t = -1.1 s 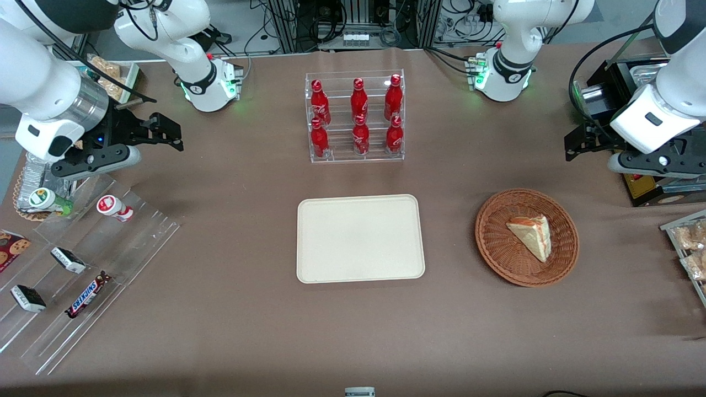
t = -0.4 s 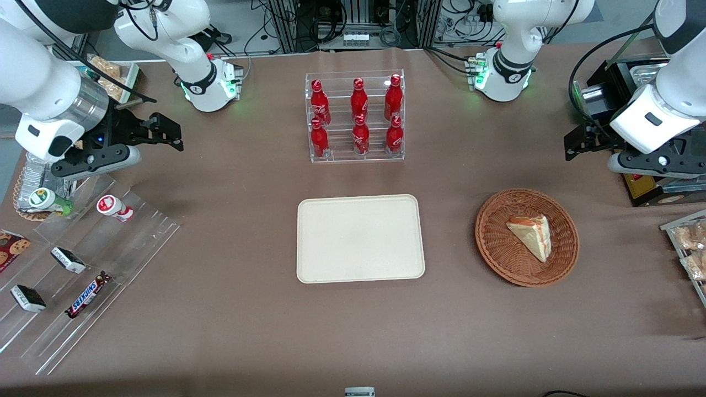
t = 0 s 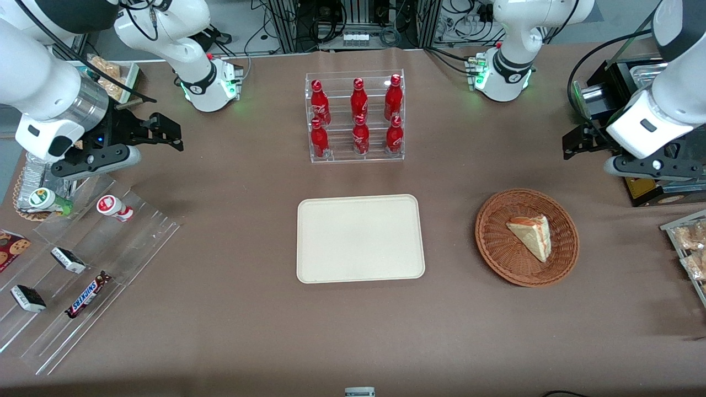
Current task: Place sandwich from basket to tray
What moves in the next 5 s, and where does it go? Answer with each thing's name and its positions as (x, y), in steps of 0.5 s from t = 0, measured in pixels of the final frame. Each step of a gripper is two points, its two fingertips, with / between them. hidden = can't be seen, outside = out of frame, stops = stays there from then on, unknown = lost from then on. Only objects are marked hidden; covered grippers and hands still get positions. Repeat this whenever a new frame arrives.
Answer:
triangular sandwich: (533, 235) (533, 235) (533, 235) (532, 236) (527, 240) (464, 242) (395, 242) (373, 238) (360, 236) stops
gripper: (567, 156)/(611, 159) (542, 190)/(580, 191) (537, 215)/(567, 206) (533, 238)/(548, 215) (533, 234)/(538, 227) (477, 238)/(480, 235) (381, 228)/(385, 226) (360, 223)/(365, 222) (357, 223)/(382, 215) (448, 219)/(485, 209) (558, 200)/(601, 195)

